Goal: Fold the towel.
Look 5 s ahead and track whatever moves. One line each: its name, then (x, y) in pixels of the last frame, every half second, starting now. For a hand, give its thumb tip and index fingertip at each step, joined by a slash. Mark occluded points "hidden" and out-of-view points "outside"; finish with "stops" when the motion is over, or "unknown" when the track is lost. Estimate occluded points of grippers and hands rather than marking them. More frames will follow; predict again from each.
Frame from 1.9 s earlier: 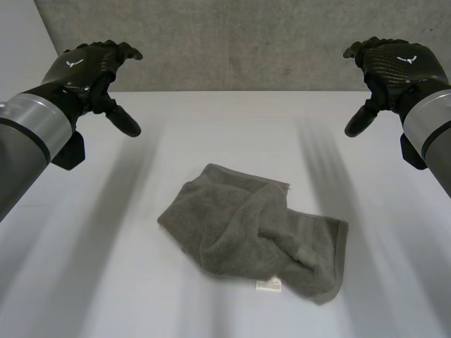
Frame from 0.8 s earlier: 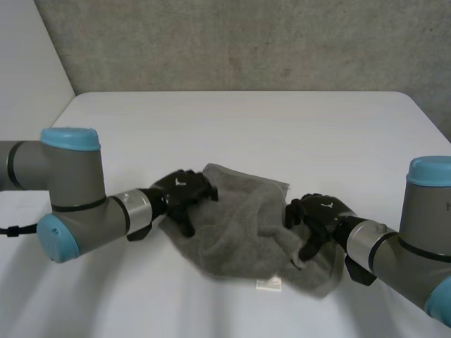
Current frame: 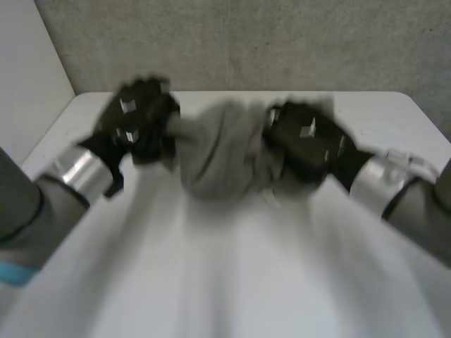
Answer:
gray towel: (236, 146) (221, 228) (220, 234) (219, 236) (215, 236) (228, 64) (217, 165) (215, 191) (215, 191) (218, 193) (221, 197)
left robot hand: (169, 149)/(176, 120) (164, 202)/(196, 147) (166, 219)/(192, 186) (163, 215)/(183, 195) (149, 200)/(165, 182) (147, 81)/(157, 56) (127, 184)/(152, 153) (143, 196)/(170, 165) (168, 179)/(193, 151) (167, 189)/(183, 170) (159, 204)/(178, 184)
right robot hand: (276, 162)/(266, 139) (304, 212)/(269, 147) (289, 224)/(268, 177) (280, 227)/(266, 199) (284, 228)/(267, 210) (285, 74)/(267, 51) (273, 208)/(253, 191) (274, 242)/(254, 227) (277, 243)/(260, 230) (282, 245)/(265, 232) (287, 246)/(270, 234)

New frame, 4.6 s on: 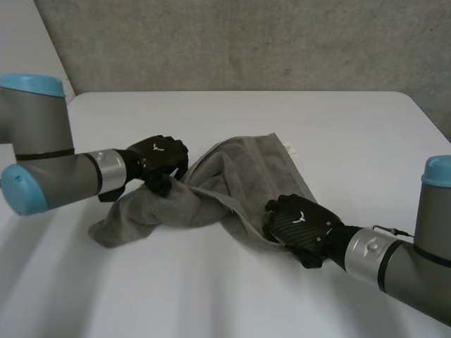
gray towel: (218, 193) (222, 199) (225, 205) (225, 204) (225, 207) (225, 207) (226, 208) (227, 209) (228, 180) (223, 87) (215, 176)
left robot hand: (166, 192)/(180, 177) (157, 209)/(178, 187) (148, 225)/(175, 196) (146, 219)/(168, 197) (133, 225)/(164, 199) (148, 219)/(174, 196) (155, 215)/(177, 196) (154, 218)/(176, 200) (152, 190)/(172, 170) (131, 95)/(146, 72) (127, 202)/(141, 186)
right robot hand: (283, 245)/(267, 232) (288, 246)/(272, 234) (293, 248)/(276, 236) (303, 244)/(285, 232) (304, 243)/(286, 232) (303, 246)/(285, 235) (304, 248)/(286, 237) (304, 253)/(285, 240) (308, 212)/(290, 197) (320, 70)/(306, 46) (304, 203)/(287, 186)

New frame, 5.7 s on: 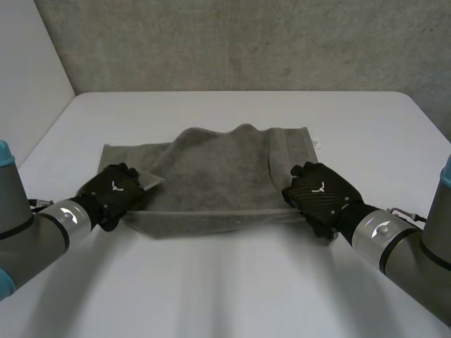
gray towel: (214, 182) (214, 187) (215, 181) (224, 136) (229, 90) (229, 115) (236, 136) (241, 111) (220, 124) (228, 159) (245, 186)
left robot hand: (122, 219)/(140, 203) (114, 226)/(130, 213) (96, 213)/(109, 199) (86, 138)/(96, 122) (100, 69)/(110, 51) (86, 89)/(96, 70) (81, 102)/(91, 83) (84, 60)/(94, 49) (97, 112)/(109, 97) (107, 146)/(119, 131) (111, 157)/(125, 143)
right robot hand: (304, 216)/(288, 201) (318, 230)/(304, 216) (340, 202)/(326, 186) (363, 106)/(348, 95) (355, 39)/(341, 29) (363, 99)/(350, 78) (373, 108)/(359, 87) (378, 51)/(361, 40) (343, 111)/(329, 95) (356, 146)/(342, 126) (387, 154)/(372, 137)

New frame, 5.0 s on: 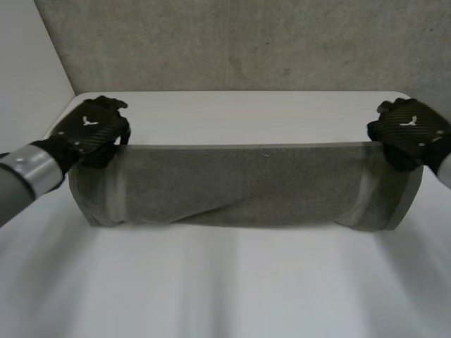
gray towel: (245, 186) (244, 188) (242, 189) (241, 191) (241, 191) (241, 191) (240, 194) (239, 198) (238, 200) (238, 200) (248, 203)
left robot hand: (111, 157)/(125, 143) (116, 158)/(133, 131) (120, 158)/(140, 120) (121, 158)/(144, 108) (119, 179)/(145, 124) (122, 193)/(149, 136) (121, 192)/(146, 134) (117, 189)/(143, 132) (128, 191)/(152, 133) (158, 198)/(182, 140) (182, 205)/(205, 145)
right robot hand: (387, 154)/(372, 137) (377, 153)/(358, 124) (367, 151)/(343, 112) (361, 156)/(335, 104) (370, 193)/(350, 156) (370, 214)/(355, 194) (319, 217)/(304, 197) (237, 217)/(220, 198) (210, 219)/(192, 199) (266, 221)/(251, 202) (323, 220)/(309, 201)

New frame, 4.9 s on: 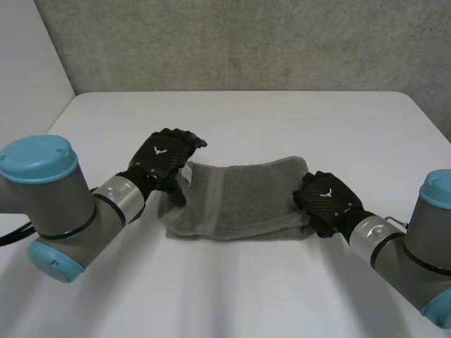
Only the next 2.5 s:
gray towel: (238, 200) (272, 213) (240, 216) stops
left robot hand: (183, 204)/(206, 145) (177, 205)/(199, 143) (164, 194)/(183, 131) (191, 211)/(208, 147) (206, 239)/(219, 180) (168, 173)/(174, 105)
right robot hand: (311, 223)/(297, 204) (333, 218)/(317, 200) (203, 260)/(183, 244) (256, 234)/(226, 183) (273, 240)/(247, 183) (309, 170)/(297, 101)

